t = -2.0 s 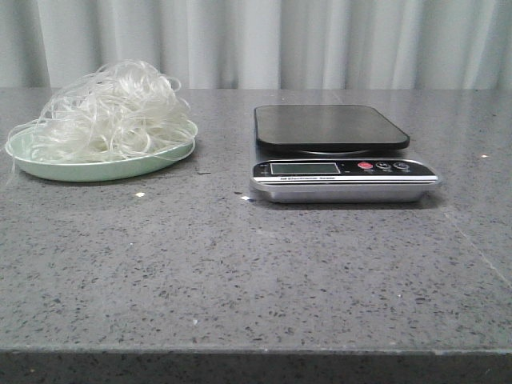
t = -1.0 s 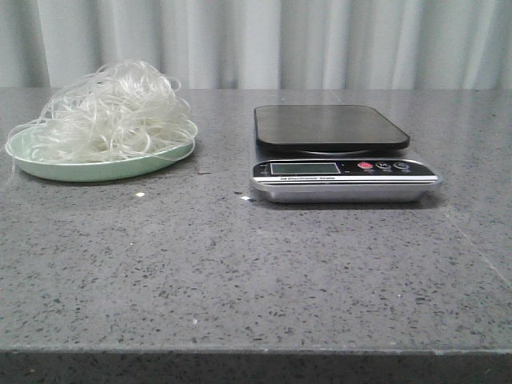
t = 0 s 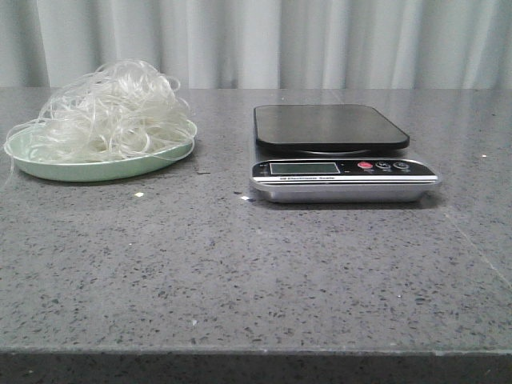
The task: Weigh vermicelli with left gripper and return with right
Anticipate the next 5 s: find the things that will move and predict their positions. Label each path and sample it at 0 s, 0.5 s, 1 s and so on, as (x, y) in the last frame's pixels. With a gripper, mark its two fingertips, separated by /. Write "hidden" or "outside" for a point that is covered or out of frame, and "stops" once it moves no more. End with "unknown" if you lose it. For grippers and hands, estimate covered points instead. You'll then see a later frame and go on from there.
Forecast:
white vermicelli bundle: (112, 117) (112, 117) (112, 117) (112, 117) (111, 120) (105, 119) (95, 107) hidden (328, 46) (329, 63) (331, 85)
pale green plate: (102, 149) (102, 149) (102, 149) (102, 149) (102, 149) (100, 148) (93, 147) stops
left gripper: outside outside outside outside (102, 84)/(162, 93) (107, 98)/(157, 111) (103, 71)/(136, 82) outside outside outside (314, 47)/(374, 67)

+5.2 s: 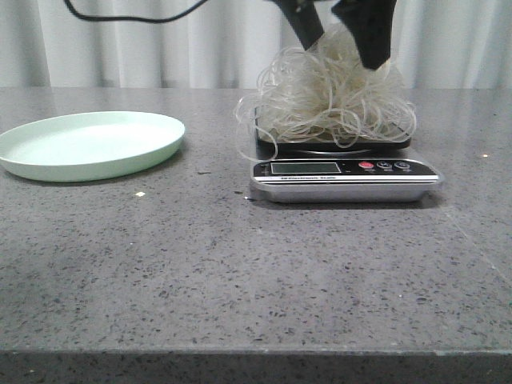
right gripper: outside outside outside outside outside outside outside outside outside (323, 56)/(384, 57) (332, 57)/(374, 60)

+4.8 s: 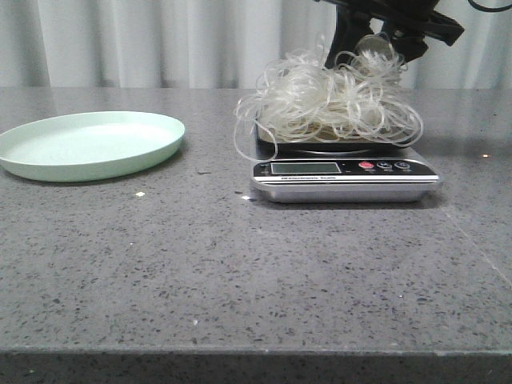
white vermicelli bundle: (334, 99) (346, 81) hidden (84, 78) (89, 100) (93, 112) stops
right gripper: (330, 74)/(372, 77) (334, 34)/(376, 36) outside (66, 14)/(108, 16) (73, 54)/(115, 54) (69, 53)/(126, 61) outside outside outside outside outside

